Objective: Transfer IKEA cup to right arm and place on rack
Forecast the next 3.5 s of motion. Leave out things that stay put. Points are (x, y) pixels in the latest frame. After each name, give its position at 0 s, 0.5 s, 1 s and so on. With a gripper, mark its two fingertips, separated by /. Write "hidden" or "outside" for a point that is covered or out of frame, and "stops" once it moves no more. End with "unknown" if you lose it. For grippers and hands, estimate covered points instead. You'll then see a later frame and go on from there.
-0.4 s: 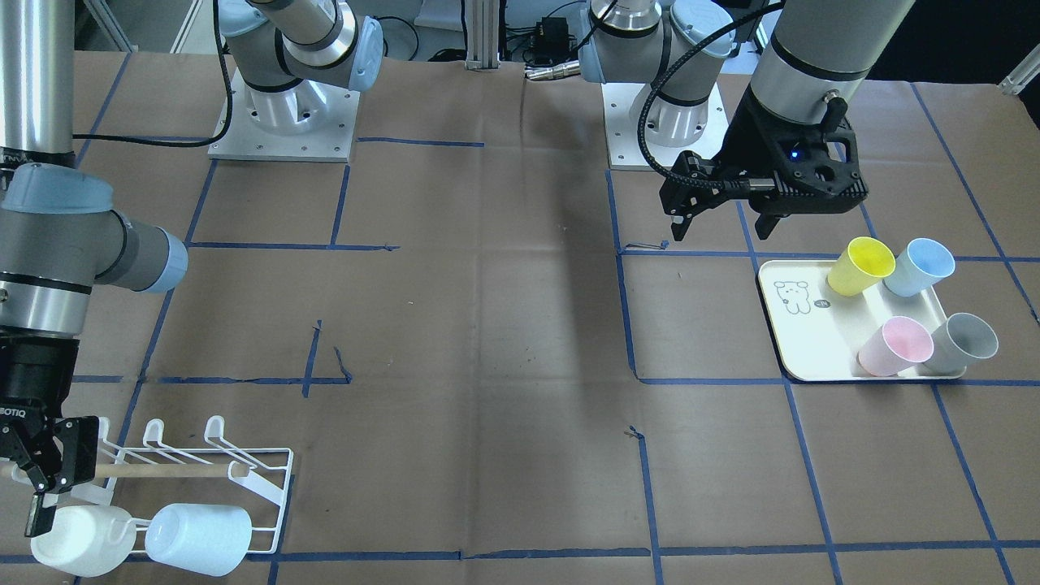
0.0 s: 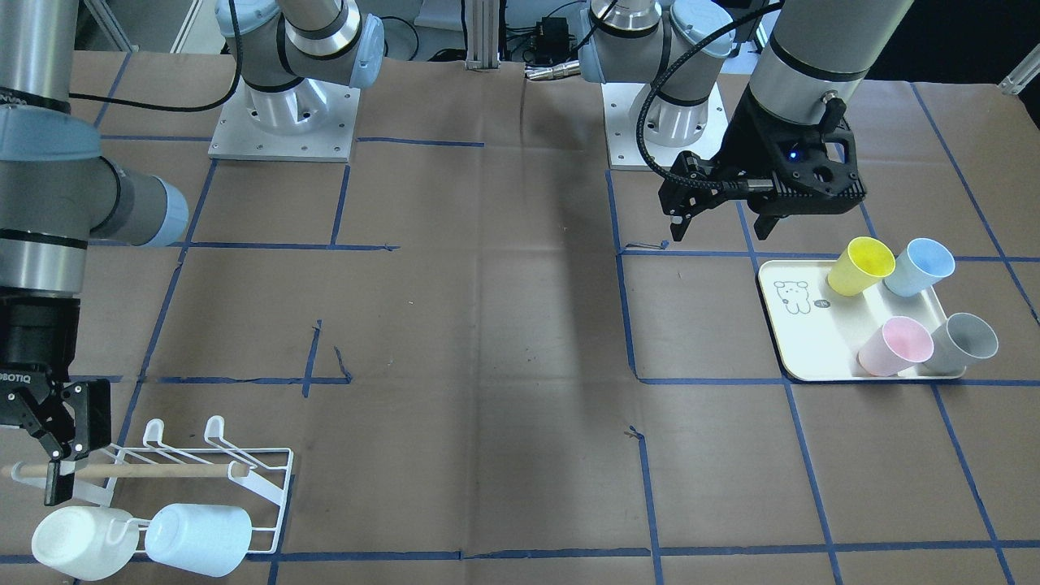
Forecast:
robot's right gripper: (57, 499)/outside (161, 413)/(68, 413) (260, 299)/(175, 304) (292, 225)/(211, 226) (309, 193)/(225, 191) stops

